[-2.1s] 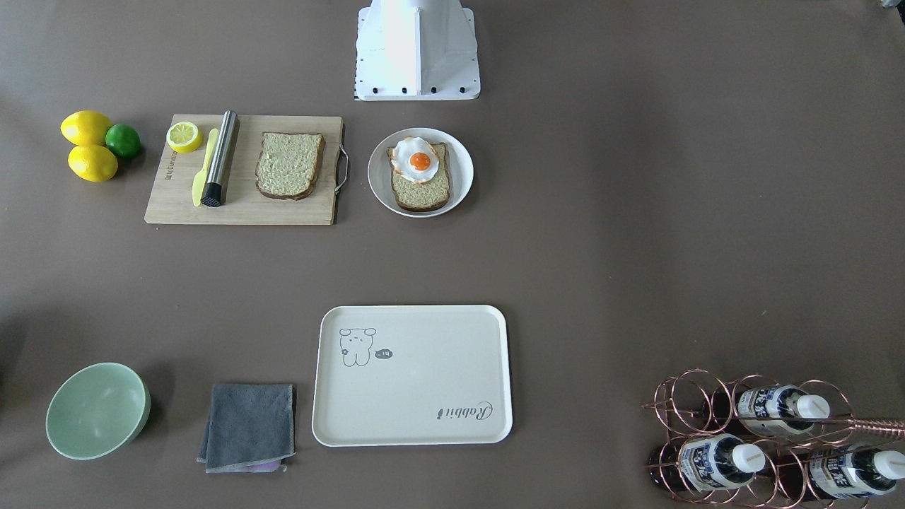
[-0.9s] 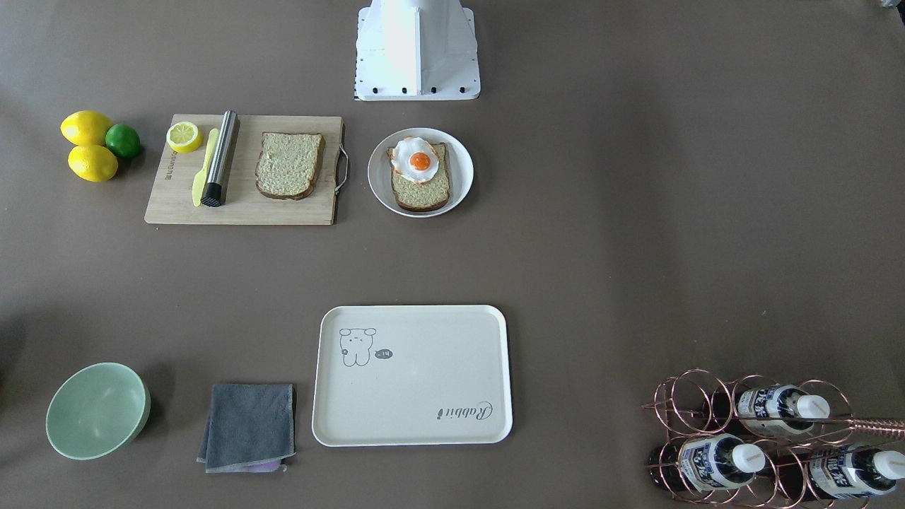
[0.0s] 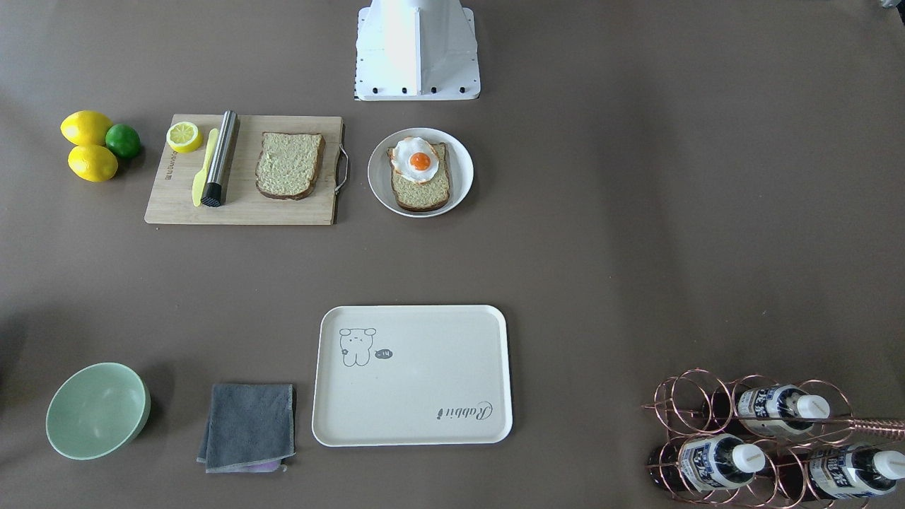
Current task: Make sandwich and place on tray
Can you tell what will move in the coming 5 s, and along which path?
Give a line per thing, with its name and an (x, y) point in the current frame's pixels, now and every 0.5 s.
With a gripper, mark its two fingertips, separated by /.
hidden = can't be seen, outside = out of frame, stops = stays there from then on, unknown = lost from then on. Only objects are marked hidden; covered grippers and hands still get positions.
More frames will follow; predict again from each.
robot's left gripper: outside outside outside outside outside outside outside outside outside outside outside/(876, 171)

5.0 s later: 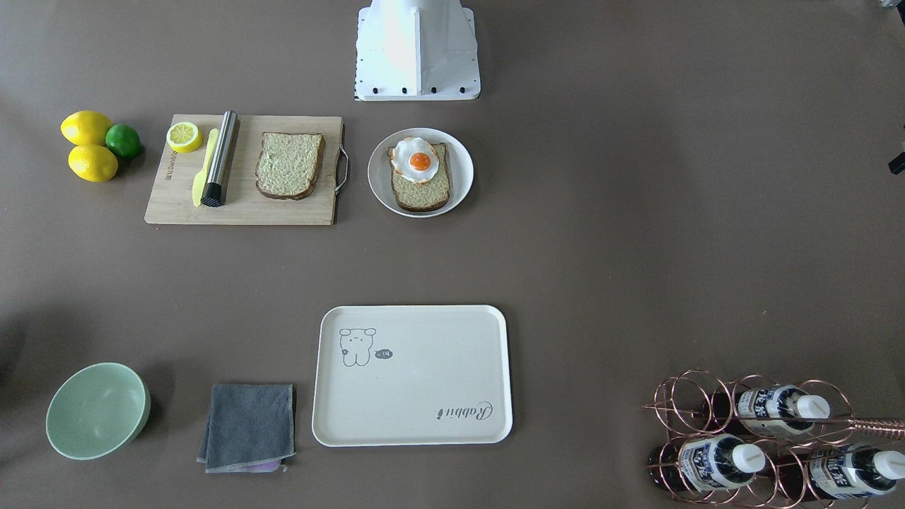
robot's left gripper: outside/(884, 170) (896, 213)/(836, 184) (798, 214)/(746, 189) (684, 213)/(636, 192) (620, 210)/(573, 193) (608, 213)/(560, 197) stops
robot's right gripper: outside outside (11, 197)/outside (100, 178)/(40, 193) (167, 188)/(116, 204) (231, 181)/(184, 195) (277, 170)/(234, 182) (284, 159)/(242, 171) (287, 153)/(247, 165) (280, 156)/(249, 165) (280, 157)/(252, 164)

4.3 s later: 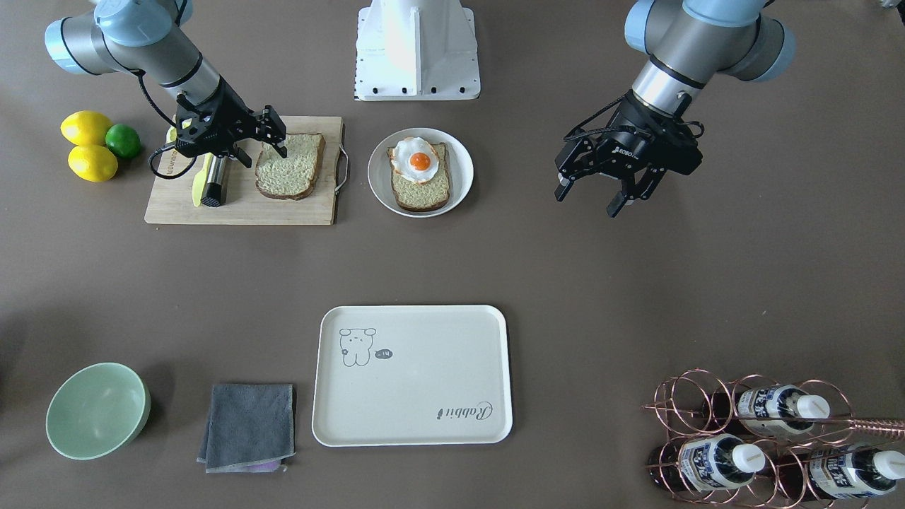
plain bread slice: (290, 165) (293, 164) (297, 163) (300, 162) (295, 156) (325, 148) (369, 140) (406, 142) (415, 154) (419, 162) (420, 165)
robot's right gripper: (285, 154)/(247, 164) (280, 157)/(250, 165) (276, 160)/(261, 164) (277, 156)/(273, 157) (268, 148)/(265, 149) (298, 144)/(295, 145) (345, 136)/(342, 137) (387, 132)/(384, 133) (391, 149)/(389, 150) (398, 155)/(396, 156) (399, 156)/(395, 157)

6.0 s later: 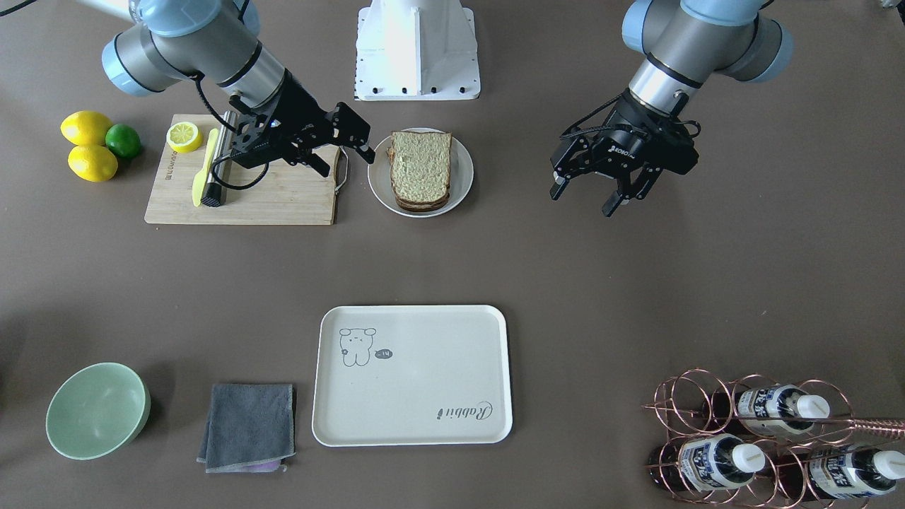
robot's left gripper: (600, 213)/(552, 198) (555, 194)/(511, 179) (503, 170)/(462, 156) (492, 168)/(463, 158) (474, 161)/(455, 155) (476, 165)/(456, 159) (479, 169)/(460, 163) (478, 170)/(459, 165) (469, 169)/(463, 167) (465, 167)/(464, 167) (462, 162)/(461, 161)
robot's right gripper: (371, 161)/(330, 173) (276, 210)/(227, 214) (125, 239)/(63, 246) (4, 224)/outside outside outside outside outside outside outside outside

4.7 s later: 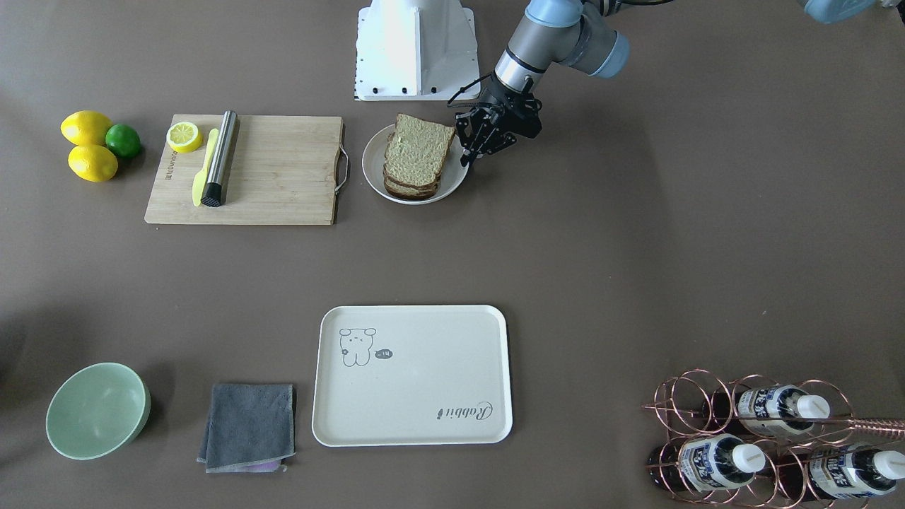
plain bread slice: (417, 153) (410, 160) (404, 167) (397, 177) (397, 231) (397, 285) (398, 334) (405, 348) (413, 362) stops
white round plate: (416, 163) (409, 171) (401, 180) (395, 191) (397, 244) (398, 297) (401, 345) (408, 359) (416, 373) stops
bread slice with egg topping: (414, 165) (408, 174) (402, 183) (396, 194) (397, 247) (399, 300) (401, 348) (408, 361) (414, 374) stops
fried egg: hidden hidden hidden (385, 174) (384, 228) (384, 282) (384, 331) (391, 344) (399, 357) stops
robot's left gripper: (464, 165)/(463, 165) (462, 160)/(460, 159) (462, 163)/(461, 162) (450, 176)/(448, 176) (456, 203)/(455, 203) (454, 255)/(453, 256) (452, 306)/(450, 307) (460, 326)/(458, 326) (464, 332)/(462, 333) (461, 330)/(460, 331) (469, 327)/(455, 335)

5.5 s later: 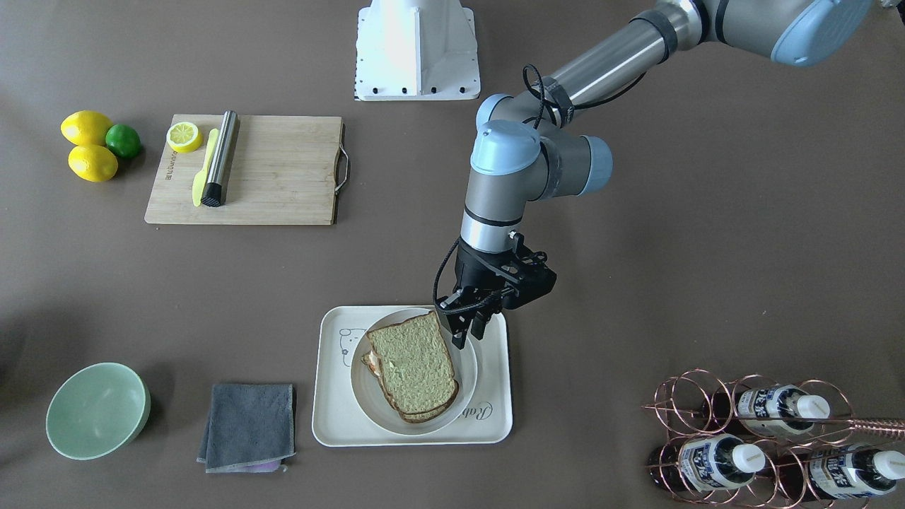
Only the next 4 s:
robot's left gripper: (475, 335)/(458, 343) (500, 316)/(459, 330) (543, 282)/(493, 285) (569, 269)/(519, 270) (618, 254)/(570, 255) (745, 239)/(692, 231) (894, 219)/(835, 207) outside outside

